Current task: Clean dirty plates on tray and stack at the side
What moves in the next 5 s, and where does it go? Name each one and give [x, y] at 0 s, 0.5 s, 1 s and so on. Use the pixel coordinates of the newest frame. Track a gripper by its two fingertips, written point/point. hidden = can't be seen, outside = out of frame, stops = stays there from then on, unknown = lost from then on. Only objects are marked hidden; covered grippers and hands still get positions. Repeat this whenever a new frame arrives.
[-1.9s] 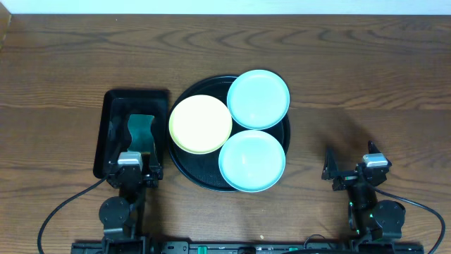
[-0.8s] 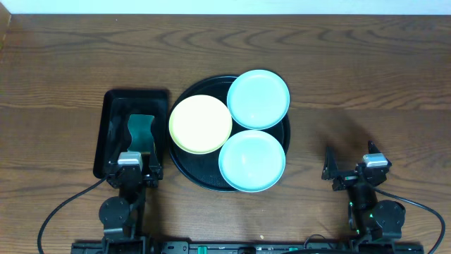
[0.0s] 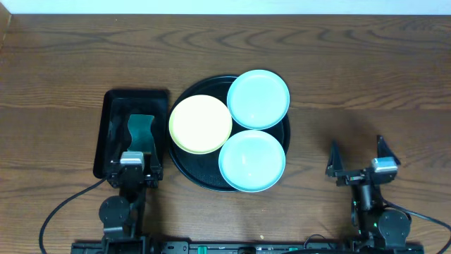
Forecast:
robot's left gripper: [125, 143]/[155, 145] [114, 124]/[147, 127] [109, 105]/[143, 110] [122, 105]/[153, 107] [132, 104]/[161, 106] [98, 111]/[128, 101] [93, 111]/[124, 100] [94, 111]/[124, 101] [94, 111]/[125, 101] [107, 113]/[130, 108] [128, 130]/[146, 127]
robot's right gripper: [336, 139]/[378, 135] [355, 129]/[404, 125] [345, 85]/[393, 75] [324, 75]/[362, 68] [307, 75]/[334, 70] [258, 81]/[279, 82] [223, 117]/[236, 117] [227, 126]/[234, 126] [230, 126]/[232, 126] stops

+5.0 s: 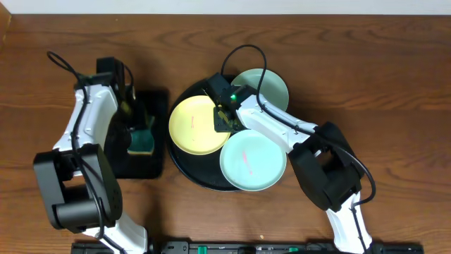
green and yellow sponge: [141, 135] [142, 135] [137, 123] [148, 120] [170, 124] [192, 128] [192, 127] [192, 126] [196, 125] [202, 123] [187, 114]
robot's left gripper: [128, 130]/[146, 127] [142, 135]/[144, 135] [139, 128]/[141, 128] [136, 117]/[138, 116] [173, 115]/[175, 115] [193, 131]/[195, 131] [202, 127]/[204, 126] [192, 129]/[194, 129] [180, 129]/[182, 128] [207, 125]/[209, 125] [186, 115]/[188, 115]

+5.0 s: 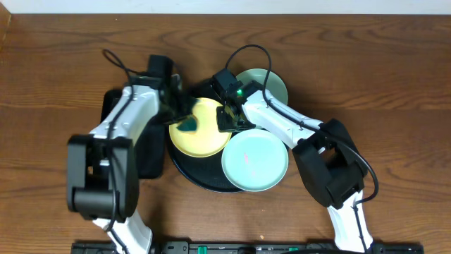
green and yellow sponge: [187, 114] [128, 99] [120, 100] stops
yellow plate: [200, 128] [200, 129] [209, 116] [214, 107] [215, 106] [215, 106] [215, 106] [260, 105] [316, 103] [325, 114] [323, 123]
robot's left gripper: [186, 115]/[188, 115] [126, 98]/[128, 97] [119, 100]/[120, 99] stops
robot's right gripper: [231, 127]/[231, 127] [230, 126]/[230, 126] [238, 103]/[238, 103] [236, 95]/[236, 95] [230, 87]/[230, 87] [229, 89]/[229, 89] [233, 98]/[233, 98] [324, 74]/[324, 74] [364, 102]/[364, 102] [353, 123]/[353, 123] [349, 132]/[366, 140]

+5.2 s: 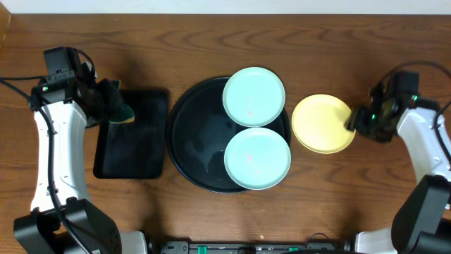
green and yellow sponge: [118, 102] [125, 102] [131, 106] [131, 106] [131, 107] [144, 112] [176, 125] [207, 147] [213, 156] [219, 158] [215, 155]
mint green plate: [257, 158] [257, 158] [256, 159] [240, 158] [223, 158] [221, 158] stops
robot's left gripper: [116, 102]/[118, 101] [123, 102]/[125, 101] [130, 105]/[132, 104] [130, 105]/[132, 104] [130, 106]/[132, 105] [143, 106]/[145, 106] [175, 124]/[177, 123] [207, 149]/[208, 149] [213, 160]/[215, 160] [221, 161]/[222, 162] [208, 157]/[210, 157]
robot's right gripper: [344, 121]/[362, 128] [287, 130]/[304, 130] [286, 147]/[286, 147] [261, 147]/[261, 147] [249, 149]/[256, 149] [251, 151]/[251, 151] stops

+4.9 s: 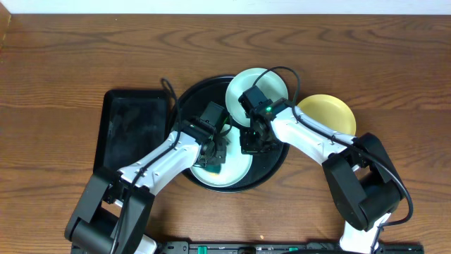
green and yellow sponge: [216, 155] [214, 153] [214, 150] [214, 147] [225, 154] [194, 141] [163, 128] [143, 120] [139, 119] stops
mint green plate: [220, 155] [220, 155] [220, 154] [219, 153] [220, 154] [222, 150] [224, 147] [228, 138] [235, 122] [242, 115] [242, 126]
robot's left gripper: [212, 157]/[213, 158] [214, 155]/[216, 155] [215, 154]/[216, 154] [214, 149]/[216, 150] [225, 154]/[226, 155] [200, 135]/[202, 135] [169, 122]/[171, 122] [131, 119]/[133, 118] stops
robot's right gripper: [251, 152]/[251, 152] [250, 152]/[250, 152] [250, 152]/[250, 152] [250, 152]/[250, 152] [251, 152]/[251, 152] [250, 152]/[250, 152] [252, 150]/[252, 150] [257, 128]/[257, 128] [254, 119]/[254, 119] [264, 108]/[264, 108] [258, 126]/[258, 126]

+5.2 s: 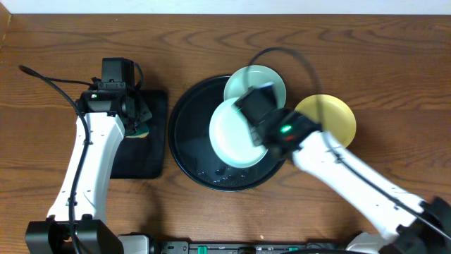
green and yellow sponge: [137, 119] [137, 119] [137, 119] [137, 119] [137, 119] [137, 119] [137, 119] [140, 118] [154, 115] [191, 110] [215, 116]
mint green plate: [241, 133] [282, 129] [324, 125] stops
mint green plate: [255, 95] [255, 95] [255, 95] [255, 95] [255, 95] [255, 95] [255, 95] [247, 103] [232, 120] [233, 125] [233, 125]
robot's left gripper: [131, 117]/[133, 117] [131, 117]/[133, 117] [131, 118]/[133, 117] [131, 118]/[133, 117] [131, 118]/[133, 117] [131, 118]/[133, 117] [131, 118]/[133, 117] [131, 118]/[133, 117] [148, 113]/[150, 112] [195, 107]/[197, 107] [215, 119]/[217, 119]
robot's right gripper: [269, 120]/[269, 120] [347, 111]/[347, 111] [365, 130]/[365, 130] [353, 125]/[363, 130] [324, 74]/[342, 77] [279, 84]/[293, 82] [282, 85]/[285, 84] [279, 95]/[279, 95] [260, 116]/[260, 116] [261, 122]/[261, 122] [261, 122]/[261, 122]

